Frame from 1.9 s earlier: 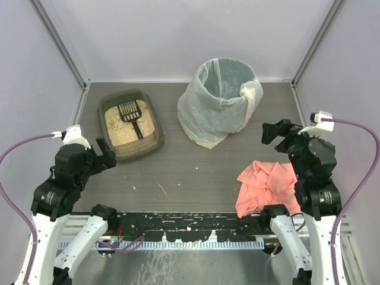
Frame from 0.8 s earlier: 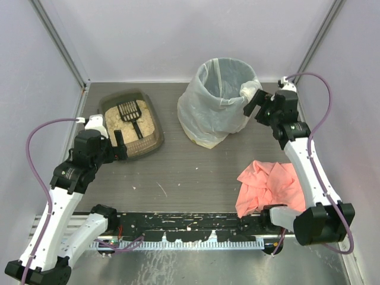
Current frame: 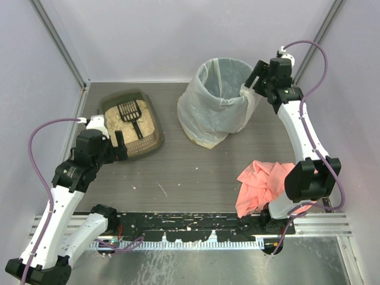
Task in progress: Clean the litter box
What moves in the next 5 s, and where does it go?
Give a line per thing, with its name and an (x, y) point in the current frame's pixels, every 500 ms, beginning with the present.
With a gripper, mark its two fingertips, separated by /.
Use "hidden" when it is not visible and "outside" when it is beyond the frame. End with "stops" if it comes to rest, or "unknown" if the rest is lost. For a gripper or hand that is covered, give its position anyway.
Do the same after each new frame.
bin lined with translucent bag: (218, 102) (215, 102) (205, 108) stops
dark litter box with beige litter: (131, 125) (131, 125) (131, 125) (131, 125) (131, 125) (131, 125) (132, 124) (136, 126) (146, 145) (154, 156) (161, 159)
black slotted scoop: (131, 116) (131, 116) (131, 116) (131, 116) (131, 116) (131, 116) (132, 115) (135, 116) (145, 134) (153, 144) (160, 147)
robot's left gripper: (102, 151)/(125, 148) (103, 151)/(126, 148) (106, 149)/(128, 145) (102, 149)/(124, 141) (100, 144)/(118, 133) (98, 140)/(114, 128) (105, 140)/(113, 135) (113, 142)/(119, 139) (123, 156)/(129, 152) (128, 176)/(134, 173) (138, 178)/(146, 174)
robot's right gripper: (247, 82)/(263, 90) (250, 85)/(254, 87) (238, 88)/(241, 89) (234, 78)/(252, 82) (238, 84)/(258, 87) (231, 93)/(247, 95) (230, 96)/(244, 98) (229, 99)/(243, 101) (230, 103)/(244, 105) (233, 111)/(247, 112) (235, 117)/(249, 119)

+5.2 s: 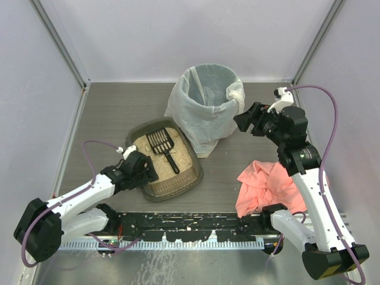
robot's left gripper: (140, 182)/(156, 176) (130, 173)/(149, 164) (133, 176)/(149, 168) (140, 179)/(155, 172) (145, 176)/(157, 171) (141, 177)/(159, 171) (118, 168)/(140, 161) (108, 157)/(132, 154) (98, 161)/(122, 158) stops
robot's right gripper: (236, 117)/(251, 119) (236, 118)/(252, 120) (236, 120)/(252, 122) (236, 121)/(252, 123) (236, 124)/(252, 126) (237, 124)/(254, 125) (213, 132)/(231, 126) (172, 160)/(186, 149) (167, 154)/(175, 149) (170, 151)/(176, 147) (170, 151)/(172, 149)

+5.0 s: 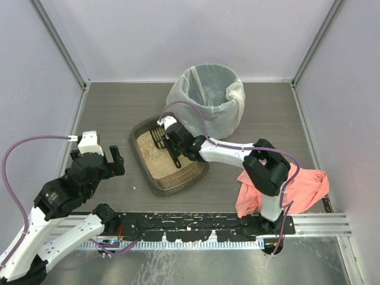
black slotted scoop: (164, 142) (162, 138) (171, 147) (176, 153) (176, 153) (176, 153) (175, 152) (174, 149) stops
robot's left gripper: (98, 161)/(123, 158) (98, 161)/(122, 158) (97, 161)/(122, 159) (98, 161)/(122, 159) (99, 161)/(123, 159) (101, 161)/(125, 160) (110, 155)/(134, 157) (145, 142)/(163, 150) (168, 146)/(175, 150) (170, 149)/(177, 154) (172, 153)/(175, 156)
robot's right gripper: (170, 150)/(172, 149) (165, 141)/(167, 139) (178, 154)/(180, 152) (182, 158)/(190, 151) (183, 165)/(191, 159) (184, 166)/(191, 161) (184, 166)/(188, 162) (186, 159)/(189, 156) stops

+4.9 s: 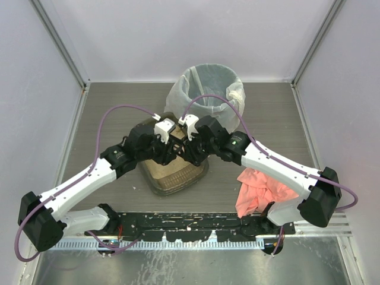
black slotted scoop: (175, 147) (175, 147) (175, 145) (173, 140) (170, 136) (169, 136) (170, 137) (171, 138) (174, 142) (181, 142) (186, 139)
robot's left gripper: (170, 152)/(176, 156) (174, 155)/(174, 155) (173, 154)/(173, 154) (174, 148)/(174, 148) (171, 143)/(171, 143) (172, 142)/(172, 142) (173, 144)/(174, 144) (174, 146)/(174, 146) (162, 146)/(175, 147) (135, 155)/(151, 153) (132, 159)/(146, 155)
robot's right gripper: (185, 158)/(189, 155) (185, 158)/(189, 155) (186, 151)/(200, 142) (193, 138)/(208, 139) (194, 134)/(205, 140) (186, 134)/(194, 138) (182, 137)/(188, 140) (182, 139)/(185, 141) (182, 139)/(185, 139) (189, 139)/(192, 139) (186, 134)/(189, 133)

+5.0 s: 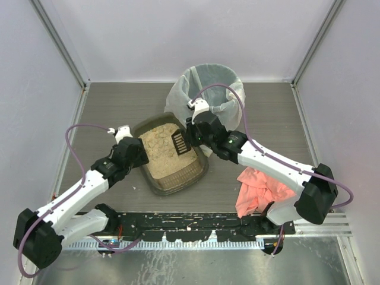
black slotted scoop: (185, 139) (192, 140) (191, 139) (190, 138) (188, 138) (188, 140) (188, 141) (188, 142) (182, 144) (173, 145) (172, 145)
robot's left gripper: (133, 158)/(146, 155) (139, 155)/(145, 154) (140, 155)/(145, 155) (139, 156)/(144, 156) (139, 156)/(146, 156) (141, 161)/(148, 161) stops
robot's right gripper: (187, 135)/(189, 134) (192, 136)/(195, 135) (194, 136)/(196, 135) (189, 135)/(192, 133) (185, 134)/(188, 132) (182, 135)/(185, 134) (181, 137)/(184, 135) (185, 137)/(188, 136) (182, 138)/(185, 138) stops

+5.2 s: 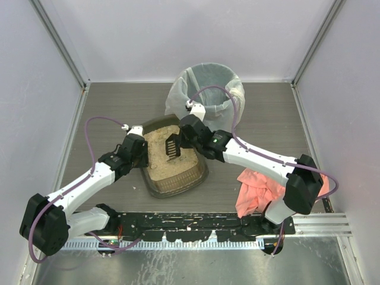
bin lined with translucent bag: (205, 106) (205, 106) (205, 106) (205, 106) (205, 106) (205, 105) (204, 101) stops
black slotted scoop: (175, 145) (186, 156) (182, 157) (174, 156) (167, 152) (166, 151) (170, 146) (174, 144) (178, 146) (180, 147) (182, 149)
robot's left gripper: (140, 160)/(148, 160) (140, 160)/(148, 160) (140, 160)/(148, 160) (141, 160)/(148, 160) (141, 160)/(148, 160) (141, 160)/(148, 160) (142, 159)/(149, 159) (142, 159)/(149, 159) (142, 158)/(152, 158) (140, 160)/(154, 160) (131, 158)/(149, 157)
robot's right gripper: (179, 139)/(182, 139) (190, 150)/(193, 150) (188, 152)/(191, 153) (181, 154)/(183, 155) (172, 149)/(174, 151) (176, 146)/(178, 147) (182, 138)/(184, 138) (183, 136)/(185, 137) (190, 139)/(192, 140) (193, 140)/(195, 141) (196, 144)/(198, 145)

